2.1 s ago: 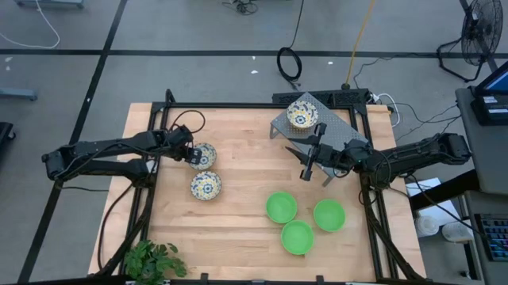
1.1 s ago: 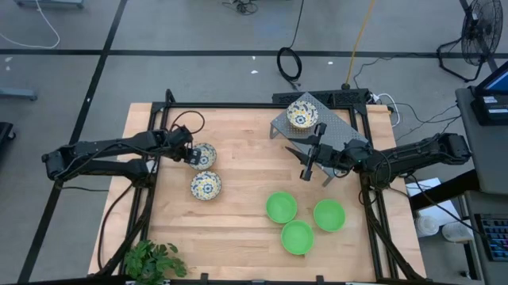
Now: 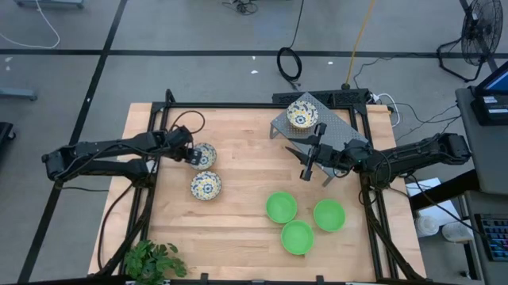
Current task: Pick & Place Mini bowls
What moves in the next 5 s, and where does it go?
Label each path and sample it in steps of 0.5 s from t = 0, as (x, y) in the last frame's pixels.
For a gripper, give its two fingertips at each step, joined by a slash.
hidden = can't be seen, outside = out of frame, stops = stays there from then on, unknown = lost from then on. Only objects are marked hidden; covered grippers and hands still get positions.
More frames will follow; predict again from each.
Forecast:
yellow floral-patterned mini bowl: (202, 157) (202, 157) (202, 157) (202, 156) (205, 155) (211, 150) (224, 140) (229, 136) (231, 132) (235, 139) (236, 140)
robot's left gripper: (189, 155)/(194, 157) (188, 154)/(193, 155) (189, 152)/(194, 154) (188, 153)/(192, 154) (192, 153)/(194, 154) (198, 140)/(199, 140) (218, 127)/(218, 127) (223, 128)/(223, 129) (221, 128)/(221, 128) (227, 137)/(227, 137) (227, 137)/(227, 138)
robot's right gripper: (285, 146)/(287, 139) (285, 146)/(287, 139) (285, 146)/(287, 139) (285, 146)/(287, 139) (285, 146)/(287, 139) (285, 146)/(287, 139) (278, 151)/(280, 145) (261, 157)/(268, 146) (246, 152)/(254, 142) (243, 149)/(250, 139) (247, 140)/(249, 136)

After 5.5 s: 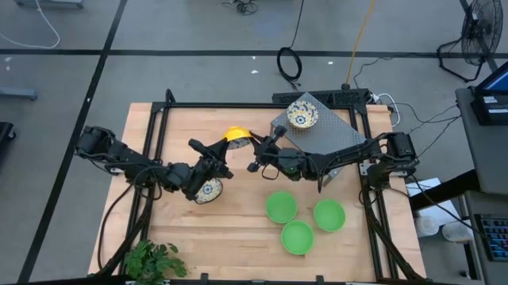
yellow floral-patterned mini bowl: (237, 139) (237, 140) (237, 150) (244, 157) (263, 128) (282, 90) (300, 95) (304, 103) (304, 111) (303, 113) (302, 114)
robot's left gripper: (228, 138)/(229, 139) (226, 136)/(228, 138) (219, 136)/(233, 147) (229, 168)/(231, 186) (226, 149)/(229, 165) stops
robot's right gripper: (247, 138)/(248, 138) (246, 140)/(246, 139) (246, 143)/(246, 143) (248, 151)/(248, 151) (275, 110)/(275, 110) (293, 77)/(293, 77) (310, 88)/(310, 88) (314, 95)/(314, 95) (313, 101)/(313, 101) (310, 104)/(310, 104) (309, 105)/(310, 104)

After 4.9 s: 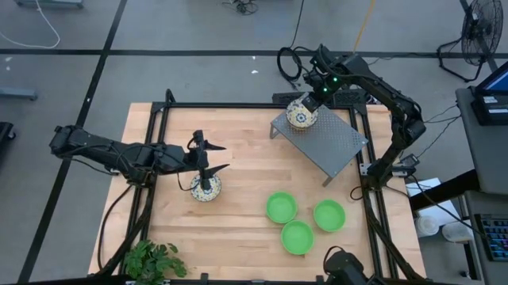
yellow floral-patterned mini bowl: (206, 187) (206, 187) (206, 187) (206, 187) (206, 187) (206, 187) (203, 186) (204, 187) (206, 187) (204, 186) (196, 181)
robot's left gripper: (227, 148)/(229, 163) (227, 148)/(229, 163) (227, 149)/(230, 163) (218, 155)/(222, 167) (187, 166)/(196, 173) (186, 178)/(195, 183) (182, 181)/(191, 186) (183, 180)/(192, 185) (192, 183)/(200, 188) (190, 182)/(199, 188) (183, 175)/(193, 180)
robot's right gripper: (309, 105)/(310, 104) (308, 95)/(311, 93) (292, 114)/(292, 110) (286, 180)/(284, 175) (282, 177)/(281, 171) stops

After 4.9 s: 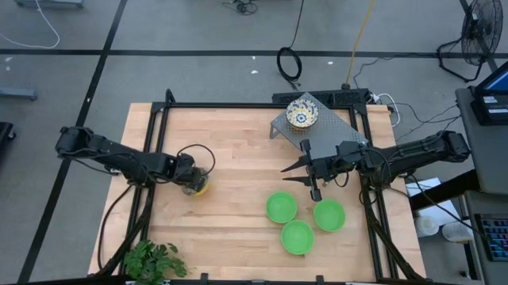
yellow floral-patterned mini bowl: (195, 182) (198, 179) (198, 179) (198, 179) (204, 182) stops
robot's left gripper: (184, 176)/(193, 181) (181, 171)/(191, 176) (184, 170)/(193, 176) (185, 171)/(194, 177) (194, 177)/(203, 182) (188, 177)/(198, 183) (191, 175)/(200, 181) (193, 176)/(202, 182) (194, 177)/(203, 184) (196, 171)/(204, 179) (197, 167)/(205, 175)

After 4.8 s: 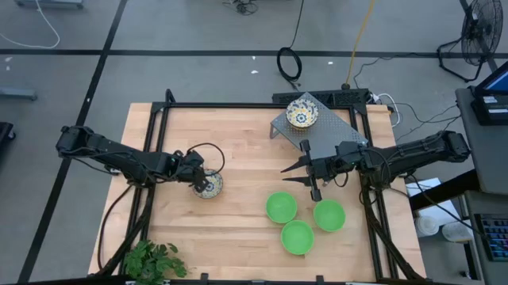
yellow floral-patterned mini bowl: (207, 184) (207, 184) (207, 184) (207, 184) (207, 184) (207, 184) (208, 184) (208, 178) (218, 167) (227, 154) (229, 147)
robot's left gripper: (197, 165)/(204, 174) (196, 174)/(204, 181) (190, 176)/(199, 182) (190, 176)/(199, 182) (191, 177)/(198, 181) (194, 178)/(195, 179) (194, 178)/(195, 179) (196, 173)/(196, 174) (211, 154)/(211, 155) (221, 141)/(221, 142) (218, 135)/(219, 136)
robot's right gripper: (283, 178)/(281, 172) (283, 178)/(281, 173) (283, 178)/(281, 173) (283, 178)/(281, 173) (283, 178)/(281, 173) (283, 178)/(281, 172) (283, 178)/(281, 172) (283, 178)/(281, 173) (281, 179)/(280, 173) (268, 162)/(269, 157) (250, 161)/(257, 148)

